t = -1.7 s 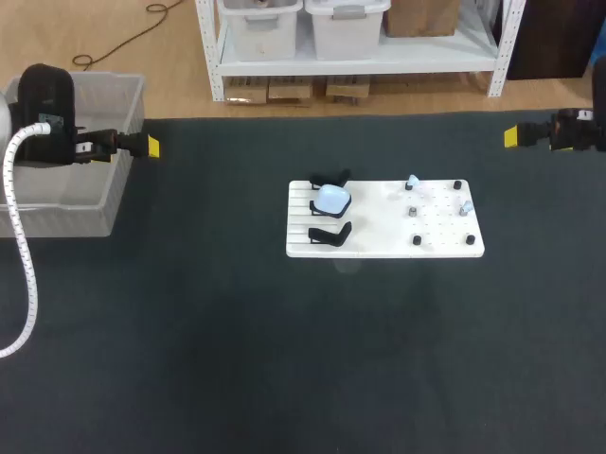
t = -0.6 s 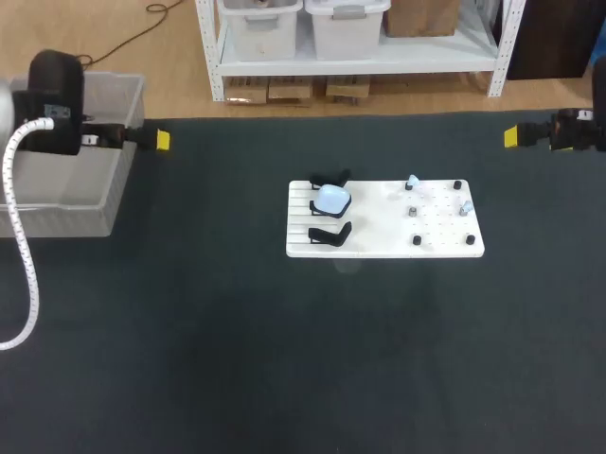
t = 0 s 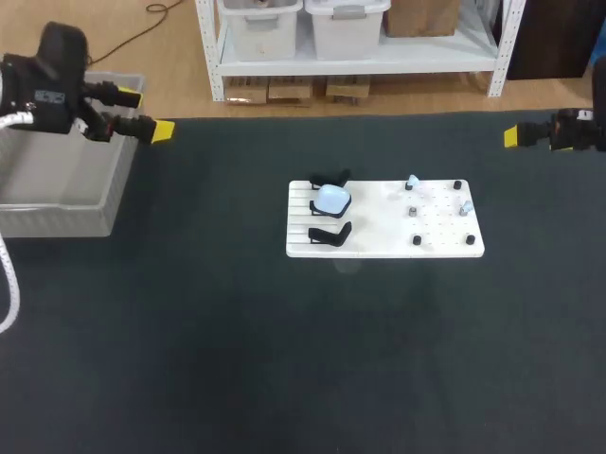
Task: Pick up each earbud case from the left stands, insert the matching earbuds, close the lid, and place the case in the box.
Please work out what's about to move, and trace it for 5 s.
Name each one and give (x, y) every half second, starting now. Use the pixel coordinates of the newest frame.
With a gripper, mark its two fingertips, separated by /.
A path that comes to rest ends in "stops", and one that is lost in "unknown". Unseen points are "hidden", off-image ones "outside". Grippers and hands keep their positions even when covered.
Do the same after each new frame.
robot's left gripper: (139, 101)/(169, 129) (159, 95)/(172, 134) (200, 114)/(203, 154) (240, 130)/(238, 172) (270, 155)/(268, 193) (289, 169)/(289, 201) (306, 174)/(306, 202) (317, 187)/(317, 214) (323, 190)/(323, 214) (326, 191)/(326, 209) (328, 192)/(328, 208)

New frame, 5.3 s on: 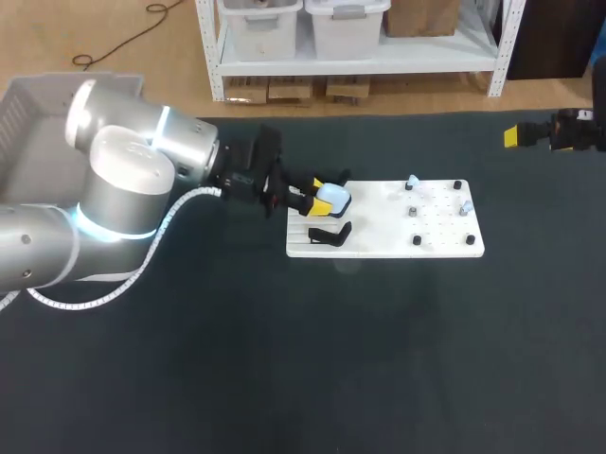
light blue earbud case: (332, 199) (330, 184) (323, 172) (320, 169) (324, 176) (328, 182) stops
robot's left gripper: (329, 196)/(329, 208) (328, 183)/(327, 192) (320, 163)/(319, 173) (317, 166)/(317, 176) (323, 177)/(323, 188) (328, 181)/(328, 192) stops
robot's right gripper: (508, 142)/(551, 145) (508, 142)/(551, 145) (508, 142)/(551, 145) (508, 142)/(551, 145) (498, 141)/(541, 140) (460, 164)/(501, 154) (413, 188)/(459, 173) (382, 203)/(431, 187) (354, 208)/(404, 192) (336, 197)/(385, 182) (334, 194)/(383, 181)

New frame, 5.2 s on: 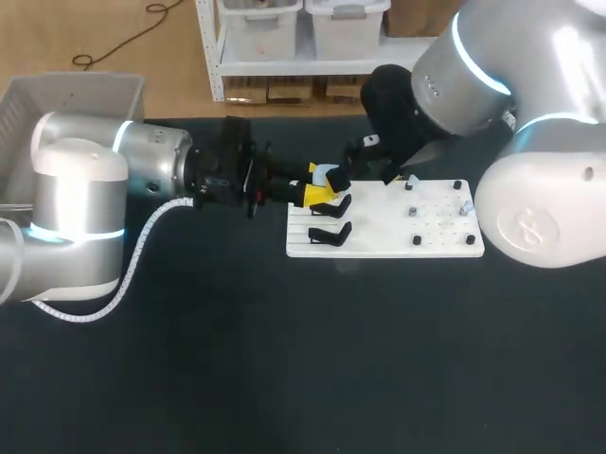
robot's right gripper: (334, 193)/(383, 180) (339, 185)/(389, 174) (353, 150)/(404, 140) (418, 170)/(472, 149) (452, 211)/(505, 184) (458, 218)/(494, 198) (458, 213)/(487, 200) (461, 213)/(486, 204) (461, 214)/(483, 205) stops

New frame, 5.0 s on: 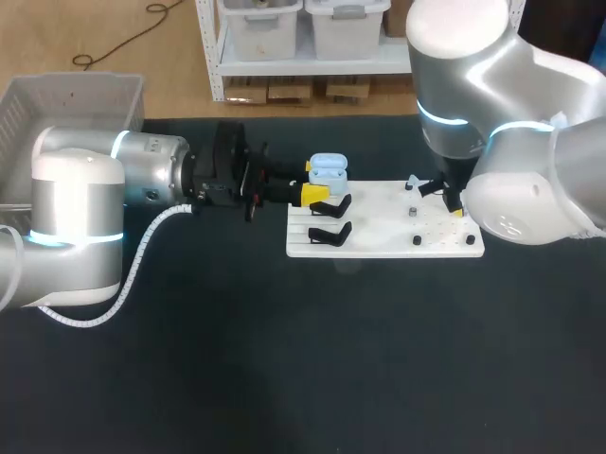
light blue earbud case: (328, 175) (328, 175) (328, 175) (328, 175) (328, 175) (328, 178) (329, 181) (336, 184) (339, 186) stops
light blue earbud: (467, 207) hidden hidden hidden (432, 167) (416, 166) (400, 164) (389, 161) (379, 165) (370, 169) (367, 169)
robot's left gripper: (330, 178)/(328, 189) (330, 178)/(328, 189) (330, 178)/(328, 189) (330, 178)/(328, 189) (330, 178)/(328, 189) (329, 180)/(328, 191) (330, 184)/(328, 196) (338, 187)/(336, 199) (341, 187)/(340, 199) stops
robot's right gripper: (463, 212)/(481, 206) (466, 211)/(477, 207) (467, 210)/(476, 206) (458, 195)/(468, 191) (429, 172)/(441, 169) (399, 162)/(412, 159) (397, 168)/(410, 166) (388, 163)/(400, 164) (379, 167)/(391, 168) (366, 171)/(378, 173) (366, 171)/(378, 173)

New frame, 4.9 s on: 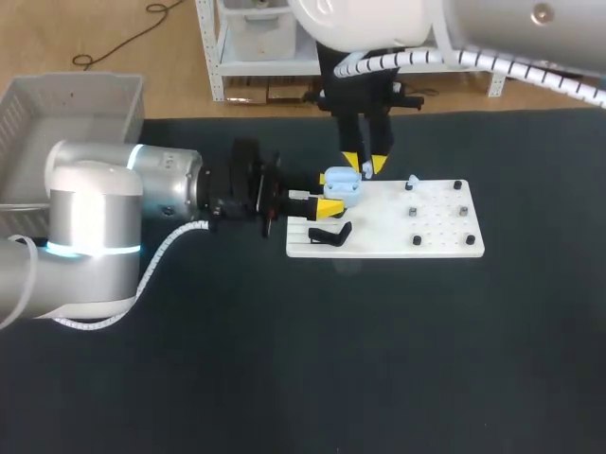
light blue earbud: (367, 169) (364, 170) (356, 175) (351, 177) (349, 179) (351, 180) (353, 184) stops
robot's right gripper: (366, 171)/(377, 172) (362, 171)/(373, 173) (354, 175)/(365, 178) (351, 178)/(361, 180) (349, 180)/(359, 182) (351, 181)/(361, 183) (351, 183)/(362, 185) (334, 166)/(372, 175) (369, 139)/(401, 145) (400, 144)/(437, 150) (410, 160)/(439, 163)

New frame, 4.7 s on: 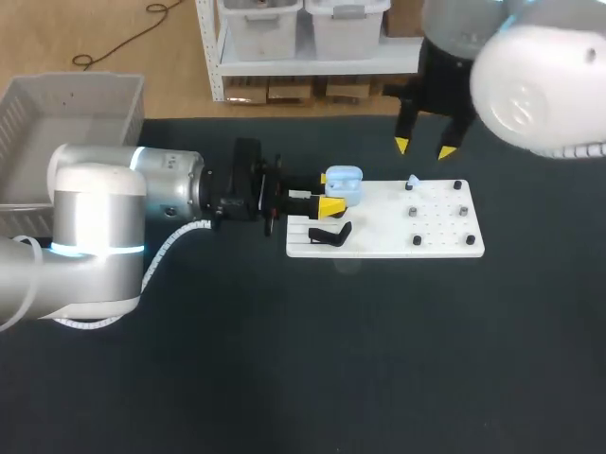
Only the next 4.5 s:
light blue earbud: (413, 181) (413, 181) (413, 181) (413, 181) (413, 181) (413, 181) (413, 181) (413, 173) (413, 155) (413, 137)
robot's right gripper: (408, 151)/(438, 156) (411, 170)/(440, 172) (410, 176)/(439, 180) (410, 177)/(434, 183) (408, 178)/(429, 185) (409, 180)/(425, 185) (410, 183)/(421, 187) (411, 181)/(420, 184) (421, 163)/(431, 166) (410, 139)/(422, 142)

